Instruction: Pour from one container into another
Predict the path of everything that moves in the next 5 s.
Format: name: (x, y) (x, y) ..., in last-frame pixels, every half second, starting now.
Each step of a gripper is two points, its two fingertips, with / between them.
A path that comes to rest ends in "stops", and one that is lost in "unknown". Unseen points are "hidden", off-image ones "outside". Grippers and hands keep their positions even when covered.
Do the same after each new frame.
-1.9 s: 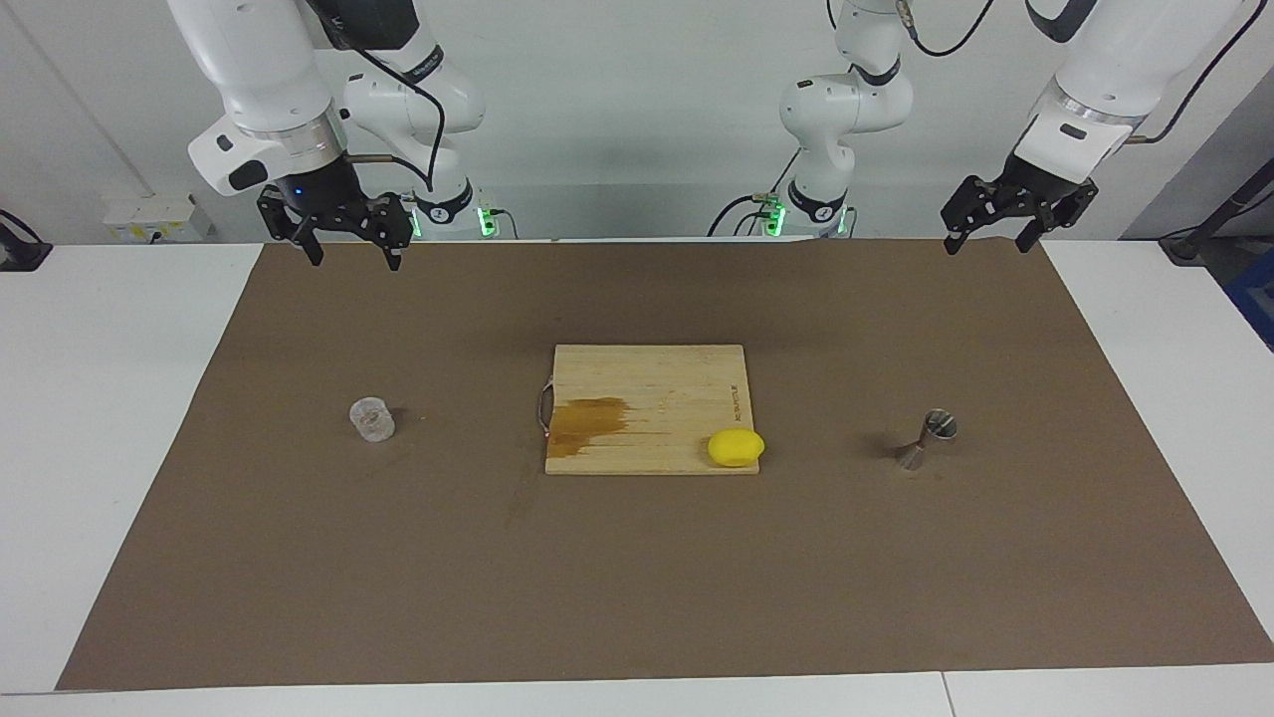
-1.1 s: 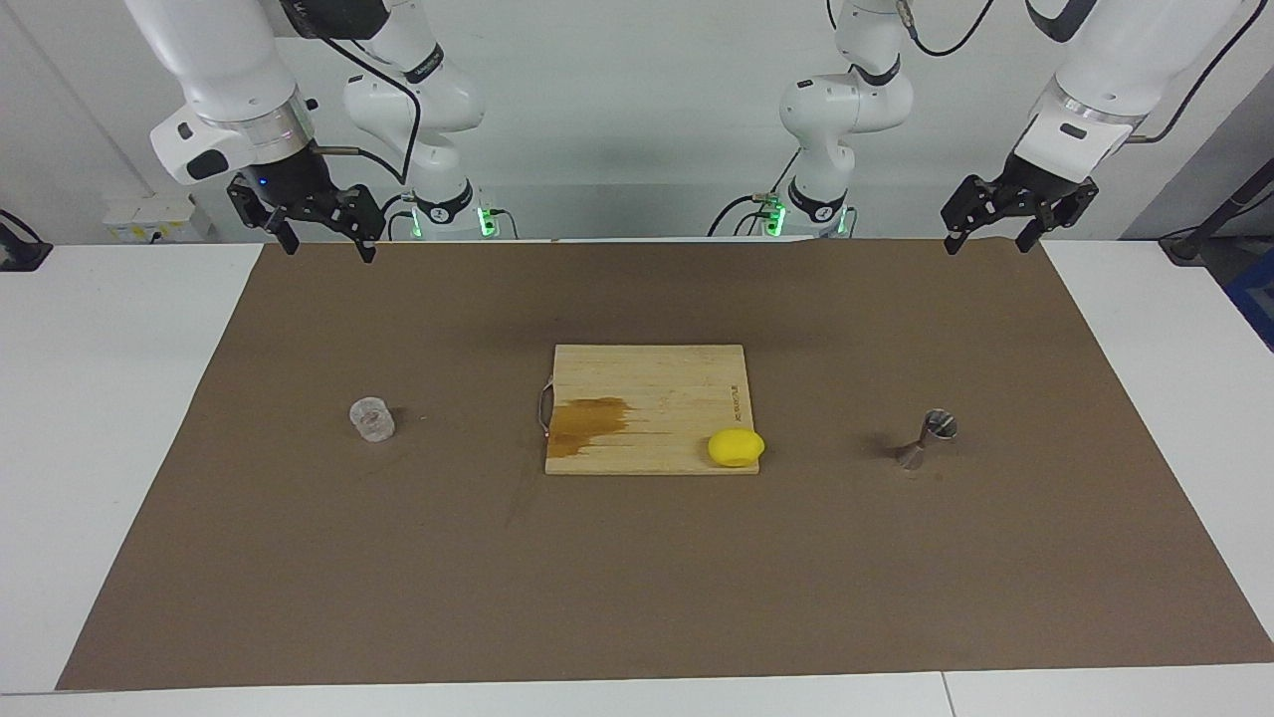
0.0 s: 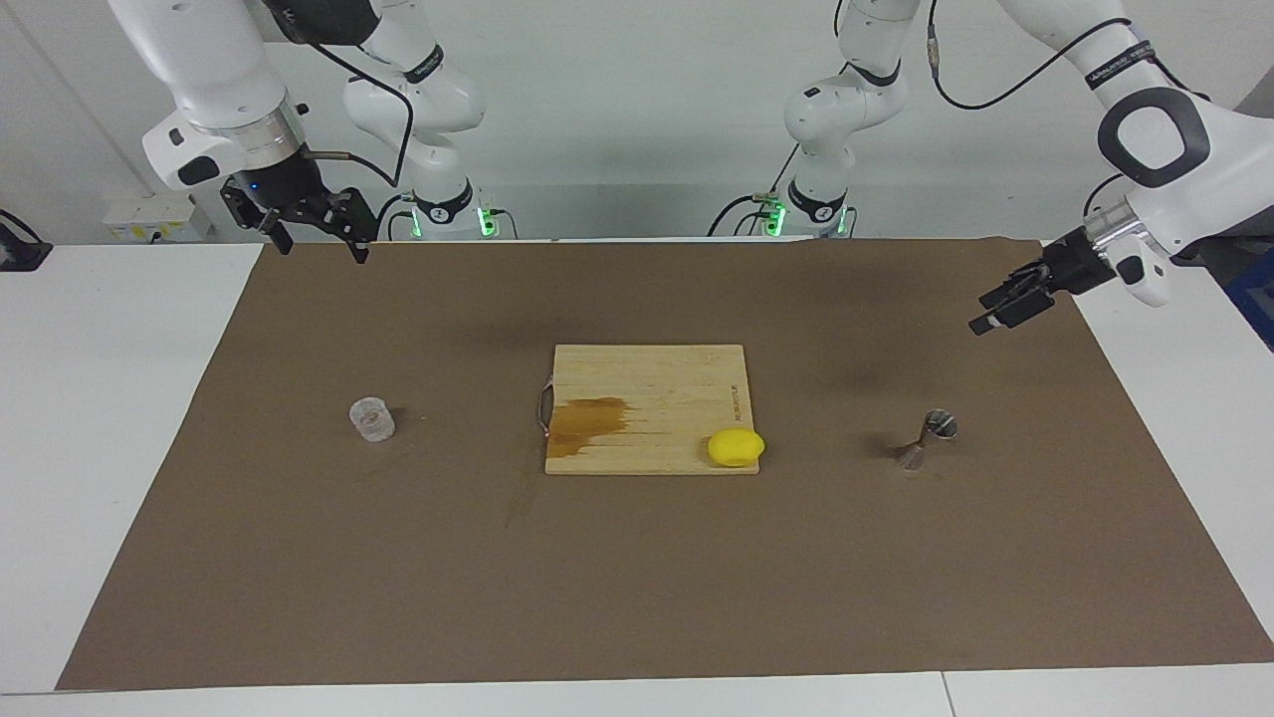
metal jigger: (928, 438) (928, 438) (928, 438) (928, 438) (928, 438) (928, 438) (928, 438) (928, 438) (924, 442) (850, 433) (739, 407)
robot's left gripper: (974, 327)/(985, 303) (1004, 371)/(961, 331) (985, 394)/(938, 354) (967, 426)/(918, 386) (974, 444)/(926, 407) (967, 445)/(923, 411) (962, 444)/(921, 413) (959, 444)/(921, 415) (949, 442)/(921, 421) (877, 432)/(853, 406) (723, 403)/(707, 375)
robot's right gripper: (291, 248)/(362, 257) (293, 252)/(361, 264) (318, 263)/(365, 297) (331, 310)/(331, 361) (332, 337)/(314, 390) (335, 370)/(314, 420) (362, 395)/(345, 443) (387, 396)/(371, 442) (392, 402)/(380, 438) stops

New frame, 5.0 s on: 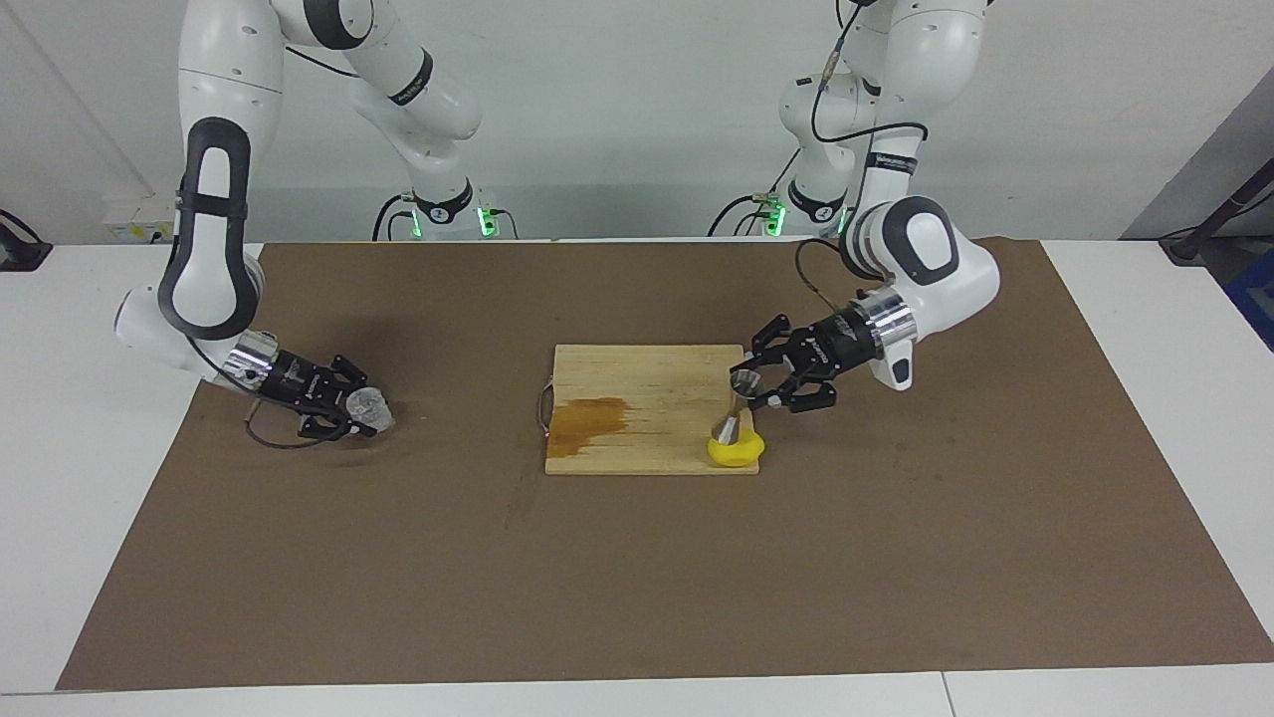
small clear plastic cup: (370, 410) (395, 400) (423, 393) (455, 389) (493, 383) (529, 376) (547, 371) stops
metal jigger: (735, 406) (630, 399) (593, 395) stops
robot's left gripper: (718, 403)/(702, 375) (626, 400)/(612, 374) (593, 396)/(581, 370) (586, 395)/(574, 369) (590, 401)/(574, 365) (591, 401)/(572, 354) (605, 407)/(586, 360) (691, 418)/(669, 371) (787, 441)/(773, 401) (897, 438)/(899, 403) (911, 367)/(955, 344)
robot's right gripper: (384, 408)/(375, 432) (412, 397)/(403, 423) (439, 392)/(430, 419) (468, 386)/(459, 414) (510, 383)/(503, 411) (530, 379)/(524, 406) (540, 374)/(538, 400) (542, 376)/(543, 401) (542, 376)/(547, 399) stops

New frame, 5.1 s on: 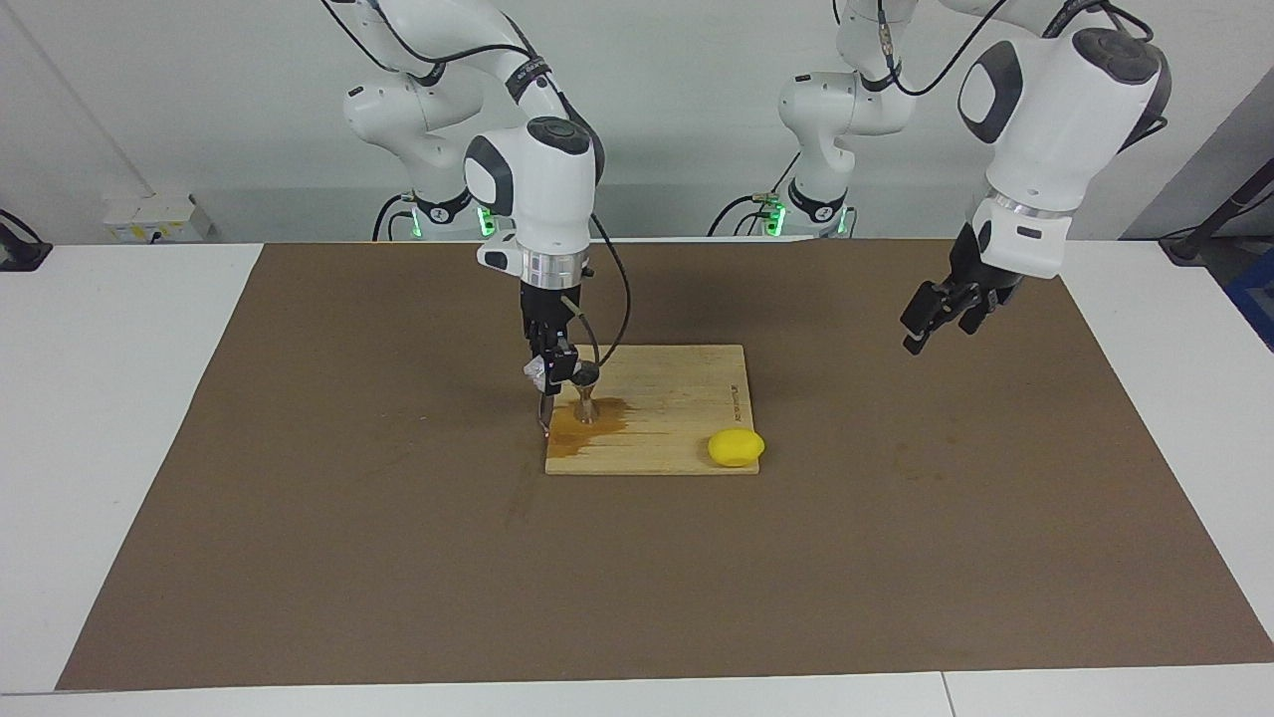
small clear plastic cup: (547, 370) (550, 368) (555, 364) (564, 359) (545, 367) (483, 383) (419, 394) (384, 402) (362, 408) stops
robot's left gripper: (914, 348)/(965, 329) (935, 291)/(999, 285) (944, 254)/(1010, 251) (946, 249)/(1012, 246) stops
robot's right gripper: (541, 373)/(552, 393) (543, 370)/(552, 391) (554, 366)/(558, 388) (558, 364)/(557, 388) (550, 368)/(544, 394) (492, 384)/(484, 411) (430, 393)/(422, 420) (389, 401)/(380, 427) (370, 408)/(362, 433) (372, 406)/(365, 431) (362, 399)/(346, 444)

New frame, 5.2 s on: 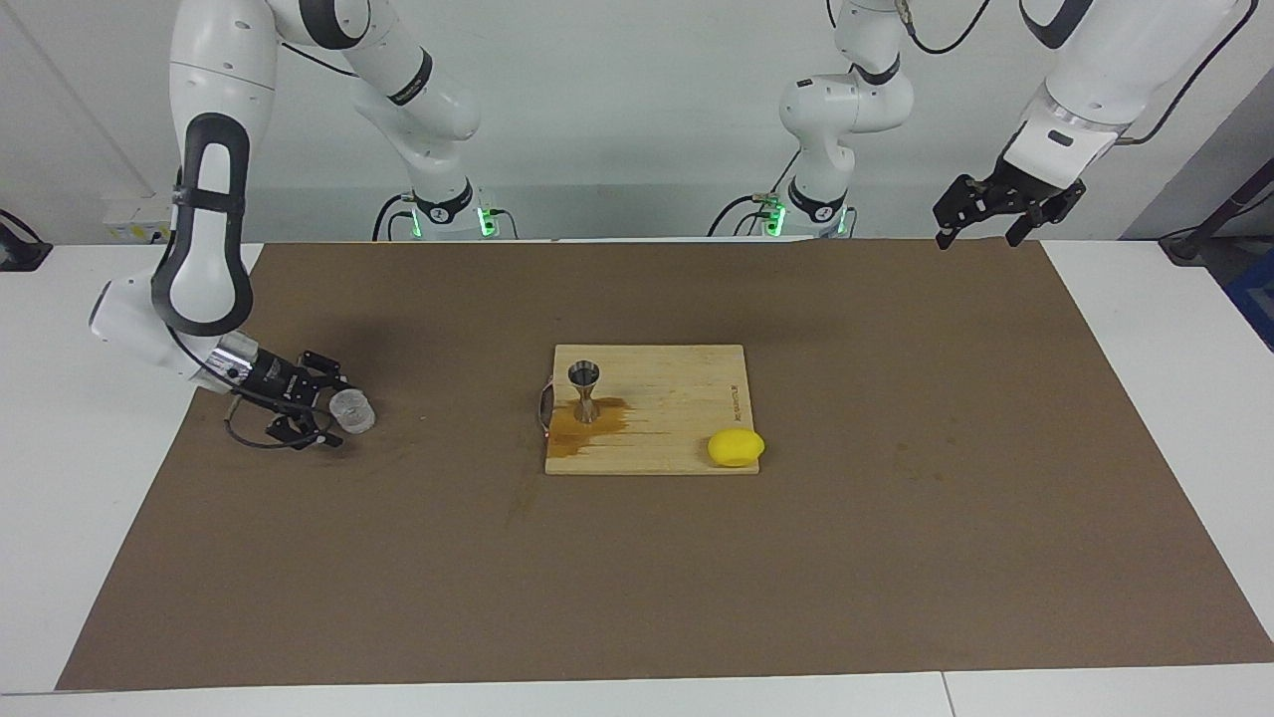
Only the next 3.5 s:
robot's right gripper: (345, 391)/(331, 436) (342, 351)/(357, 388) (353, 348)/(403, 366) (316, 318)/(375, 332) (273, 271)/(342, 284) (282, 263)/(352, 274) stops

